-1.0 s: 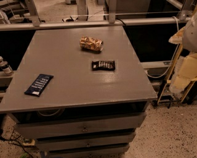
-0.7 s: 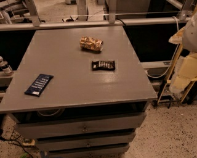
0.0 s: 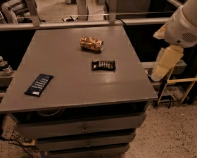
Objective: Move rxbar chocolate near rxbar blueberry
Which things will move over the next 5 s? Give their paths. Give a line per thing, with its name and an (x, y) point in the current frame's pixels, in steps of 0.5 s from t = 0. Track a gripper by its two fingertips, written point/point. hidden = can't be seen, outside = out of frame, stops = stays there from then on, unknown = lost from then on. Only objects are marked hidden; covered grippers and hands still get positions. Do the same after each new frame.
black chocolate rxbar: (103, 65) (103, 65) (103, 65) (103, 65) (103, 65) (103, 67) (102, 65) (98, 61) (94, 57) (84, 64) (66, 74)
robot gripper: (155, 79)/(155, 36) (133, 75)/(134, 39) (116, 74)/(118, 43) (105, 75)/(108, 47) (103, 76)/(106, 50) (102, 73)/(103, 61) (101, 68)/(101, 61) (98, 64)/(98, 56) (93, 60)/(93, 52) (84, 67)/(83, 59) (67, 77)/(64, 69)

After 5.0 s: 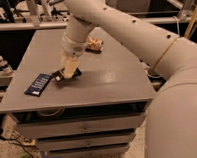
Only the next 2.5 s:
black chocolate rxbar: (66, 74) (58, 79) (53, 81) (53, 80) (52, 79) (52, 78)
robot gripper: (67, 77)/(64, 69) (59, 82)/(55, 74) (55, 83)/(50, 75) (55, 85)/(47, 71) (56, 87)/(45, 68) (57, 88)/(43, 66)

